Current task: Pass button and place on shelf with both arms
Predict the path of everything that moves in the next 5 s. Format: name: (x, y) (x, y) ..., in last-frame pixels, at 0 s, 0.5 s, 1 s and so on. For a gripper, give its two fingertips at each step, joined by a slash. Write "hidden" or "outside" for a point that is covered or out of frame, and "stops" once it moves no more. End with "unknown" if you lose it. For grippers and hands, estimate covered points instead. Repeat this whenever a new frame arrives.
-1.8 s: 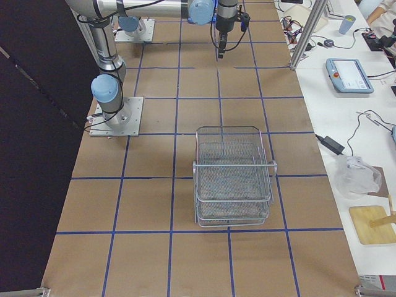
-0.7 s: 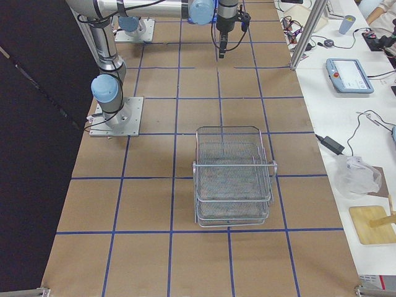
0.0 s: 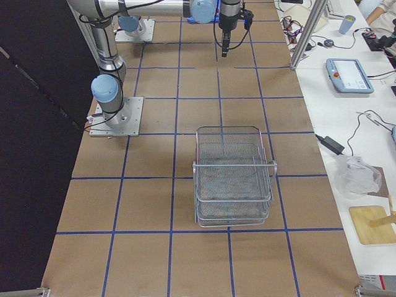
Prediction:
robot's left gripper: outside outside outside outside outside outside outside (212, 4)/(223, 3) (210, 7)/(222, 7) (210, 10)/(221, 9) (209, 11)/(221, 11)

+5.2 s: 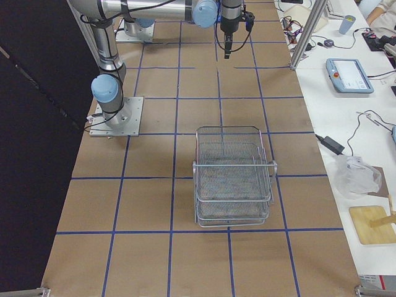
robot's left gripper: (209, 11)/(221, 11) (209, 11)/(220, 11) (209, 11)/(220, 11) (212, 12)/(217, 12) (212, 11)/(217, 10) (217, 7)/(223, 6) (225, 11)/(231, 11) (223, 20)/(229, 20) (221, 26)/(228, 26) (218, 29)/(225, 30) (213, 31)/(221, 31)
robot's right gripper: (227, 46)/(227, 58) (227, 46)/(227, 58) (227, 46)/(227, 58) (227, 46)/(227, 59) (227, 46)/(227, 59) (227, 46)/(227, 58) (224, 42)/(230, 54) (219, 42)/(233, 52) (212, 43)/(230, 49) (212, 38)/(230, 40) (210, 35)/(228, 35)

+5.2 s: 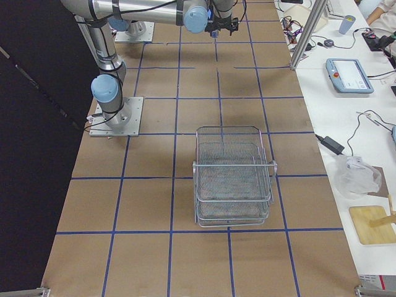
red and blue push button: (214, 32) (214, 31) (213, 30) (213, 29) (213, 28) (214, 27) (214, 27) (218, 45) (223, 64) (225, 89) (223, 121)
robot's left gripper: (212, 30)/(219, 31) (211, 30)/(219, 31) (211, 30)/(219, 30) (211, 29)/(218, 30) (211, 28)/(218, 28) (211, 27)/(218, 27) (210, 26)/(218, 26) (210, 21)/(224, 20) (219, 9)/(231, 10) outside outside
robot's right gripper: (212, 34)/(230, 34) (210, 32)/(228, 32) (208, 32)/(226, 33) (204, 32)/(222, 32) (206, 32)/(220, 32) (210, 32)/(218, 32) (210, 31)/(218, 31) (211, 34)/(218, 34) (217, 56)/(225, 57) (221, 100)/(230, 100) (218, 127)/(227, 127)

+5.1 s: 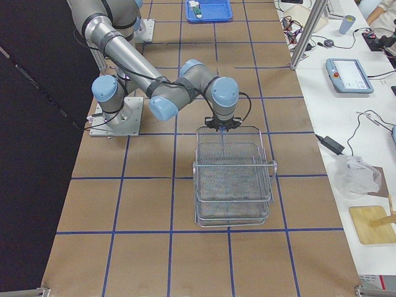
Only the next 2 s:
red and blue push button: (223, 127) (221, 138) (221, 143) stops
robot's right gripper: (218, 129)/(227, 130) (217, 142)/(226, 142) (213, 137)/(229, 139) (215, 97)/(234, 102) (218, 61)/(232, 70)

